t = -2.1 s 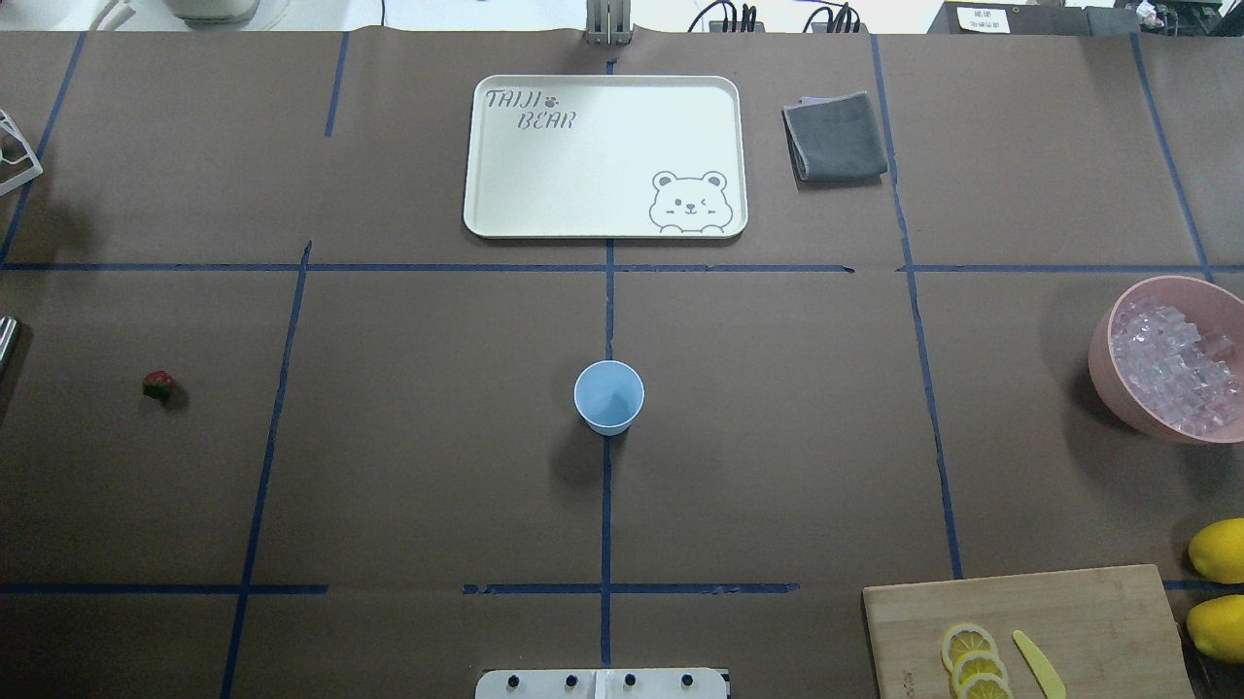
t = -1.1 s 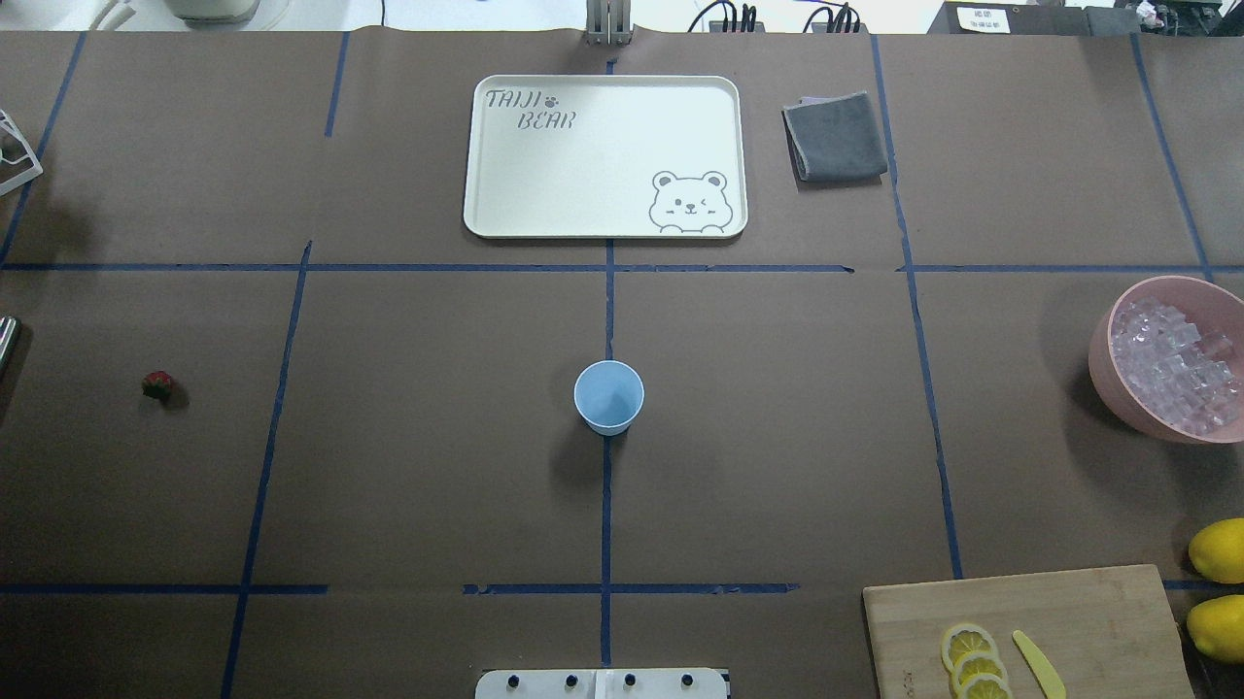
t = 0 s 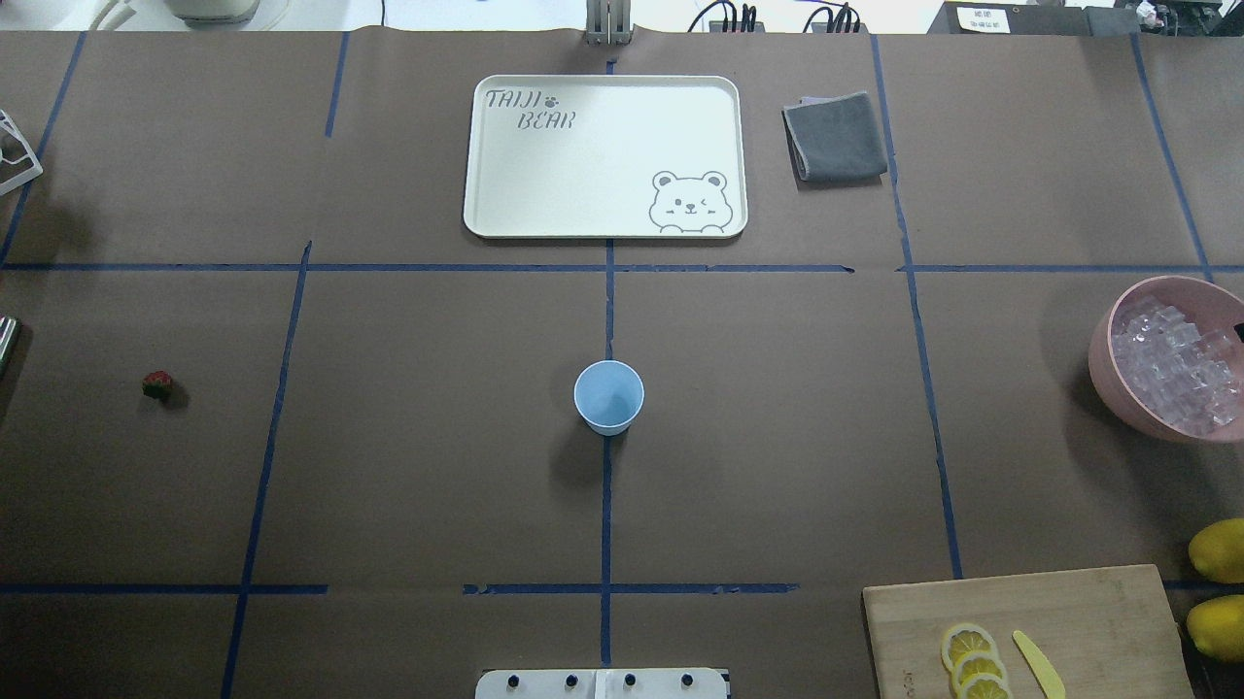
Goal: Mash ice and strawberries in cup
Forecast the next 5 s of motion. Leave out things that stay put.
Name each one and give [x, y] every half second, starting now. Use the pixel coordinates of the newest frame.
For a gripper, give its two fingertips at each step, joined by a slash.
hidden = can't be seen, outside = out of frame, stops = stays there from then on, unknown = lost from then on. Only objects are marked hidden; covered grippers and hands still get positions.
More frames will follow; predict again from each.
clear ice cube: [1170, 338] [1170, 338] [1170, 338] [1170, 338] [1170, 338] [1170, 338] [1176, 300] [1111, 260] [921, 284] hidden hidden
robot's right gripper: [1241, 336]/outside [1178, 324]/[1238, 302] [1154, 330]/[1209, 308] [1149, 339]/[1202, 318] [1151, 342]/[1199, 323] [1161, 338]/[1180, 330] [1172, 301]/[1187, 295] [1143, 241]/[1160, 236] [900, 272]/[919, 271] [672, 359]/[692, 360] [592, 402]/[612, 403]

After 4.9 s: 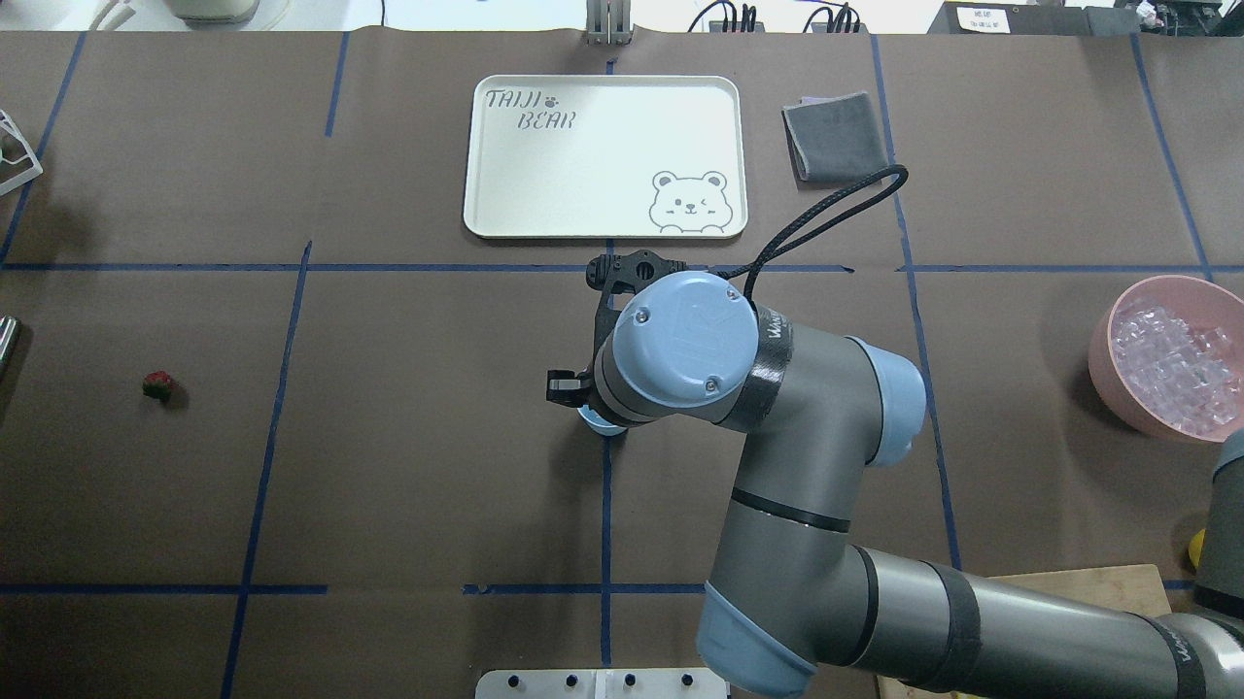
robot's right gripper: [597, 399]/[616, 400] [593, 392]/[612, 393] [591, 391]/[622, 393] [568, 390]/[648, 392] [655, 345]/[733, 339] [870, 320]/[941, 297] [1061, 325]/[1122, 290] [1132, 346]/[1188, 312] [1154, 364]/[1205, 338] [1153, 367]/[1197, 344] [1151, 365]/[1190, 345]

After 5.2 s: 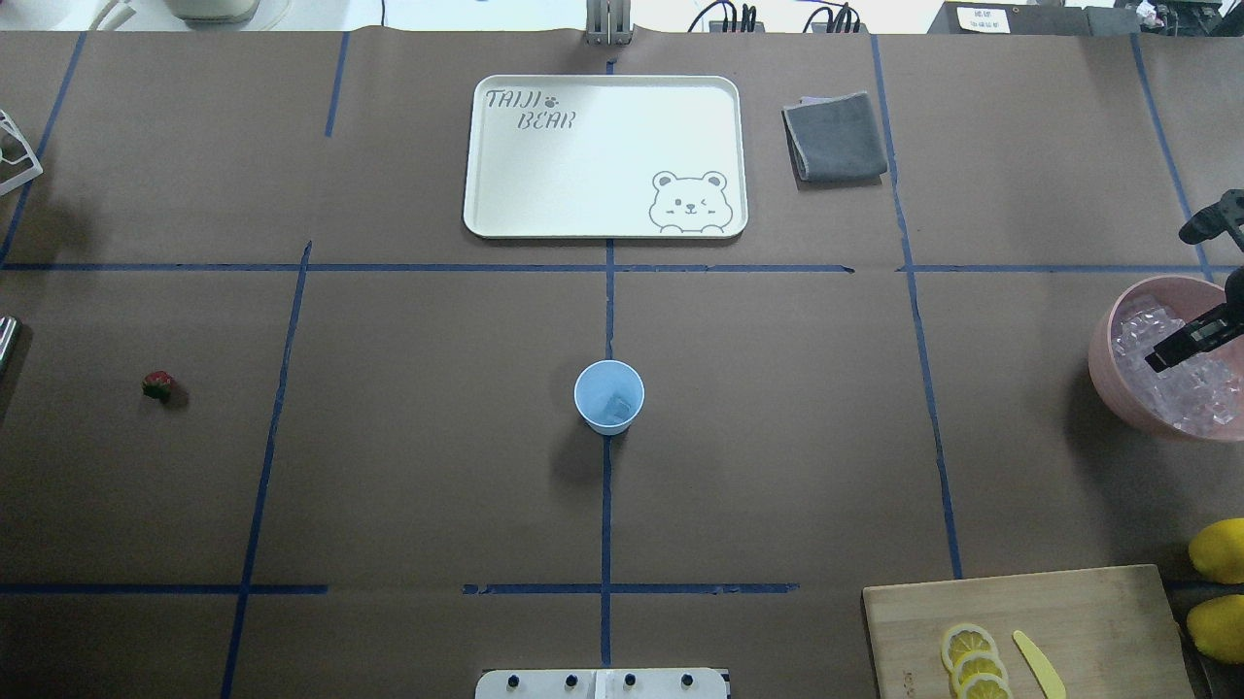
clear ice cube: [1160, 367] [1160, 367] [1160, 367] [1160, 367] [1141, 338] [1054, 302] [827, 341] [676, 379] [608, 390] hidden hidden
robot's right gripper: [1152, 365]/[1189, 346] [1150, 369]/[1185, 351] [1148, 371]/[1179, 355] [1154, 366]/[1169, 359] [1140, 345]/[1155, 337] [1039, 298]/[1058, 294] [810, 334]/[832, 333] [662, 388]/[683, 391] [613, 393]/[634, 396] [607, 388]/[629, 391] [583, 395]/[648, 403]

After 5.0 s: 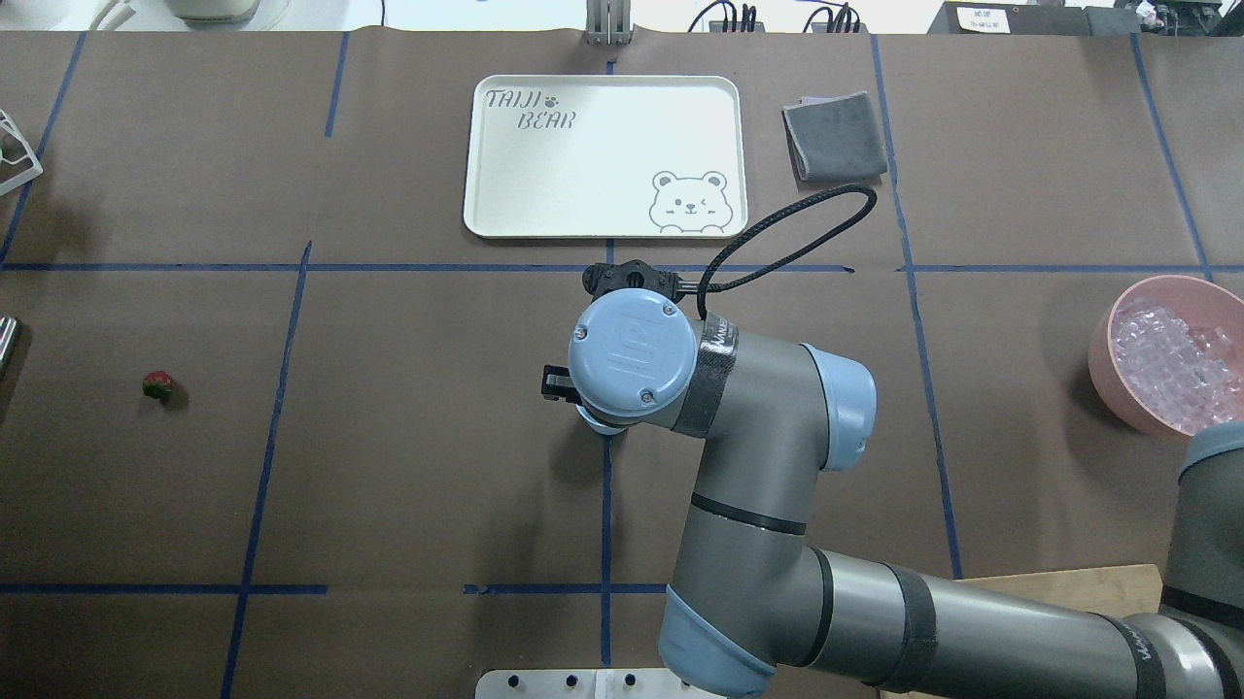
robot's right gripper: [582, 394]/[650, 402] [648, 376]/[728, 376] [839, 366]/[917, 347] [1023, 369]/[1092, 340] [1152, 380]/[1214, 340] [1201, 391]/outside [1206, 397]/outside [1195, 388]/[1242, 358] [1188, 393]/[1230, 368] [1194, 395]/[1227, 375] [1204, 380]/[1218, 371]

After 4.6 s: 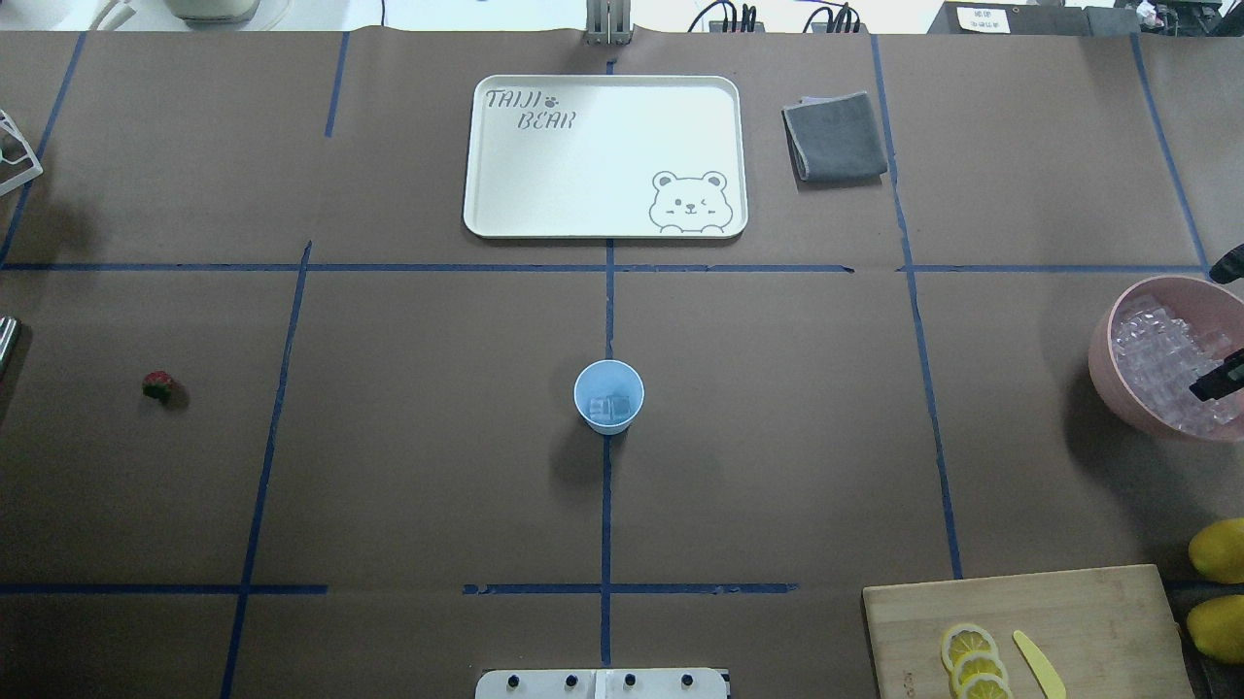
clear ice cube: [1203, 394] [1214, 370] [1146, 315] [963, 318] [824, 332] hidden hidden hidden hidden [608, 412] [608, 412]
robot's right gripper: [1196, 394]/[1223, 377] [1207, 371]/[1221, 363] [1154, 307]/[1170, 300] [934, 307]/[952, 304] [765, 343]/[784, 344] [639, 379]/[658, 382] [608, 397]/[627, 400] [591, 398]/[619, 402] [560, 394]/[639, 407] [577, 382]/[657, 390] [705, 313]/[782, 308]

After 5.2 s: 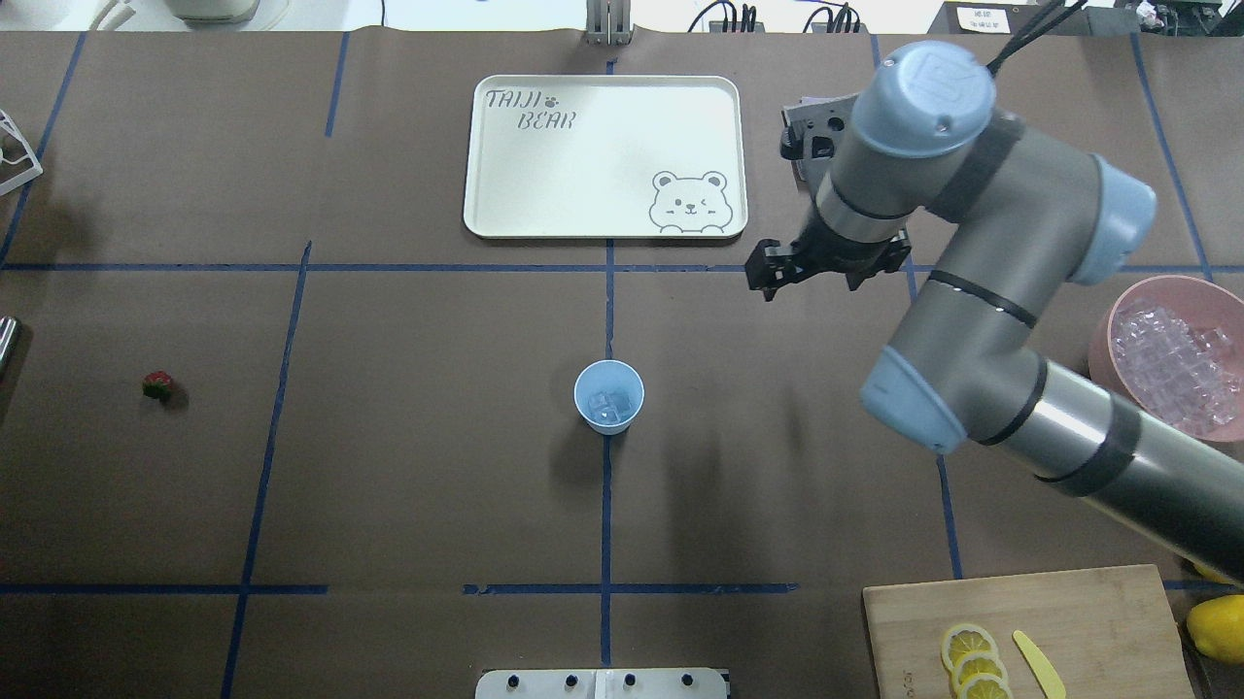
robot's left gripper: outside outside outside outside outside [49, 357]/[120, 361] [95, 373]/[164, 375] [138, 374]/[201, 374] [141, 381]/[198, 381] [163, 383]/[186, 384] [194, 359]/[218, 359]
robot's right gripper: [768, 295]/[844, 285] [992, 285]/[1067, 262] outside outside outside stops

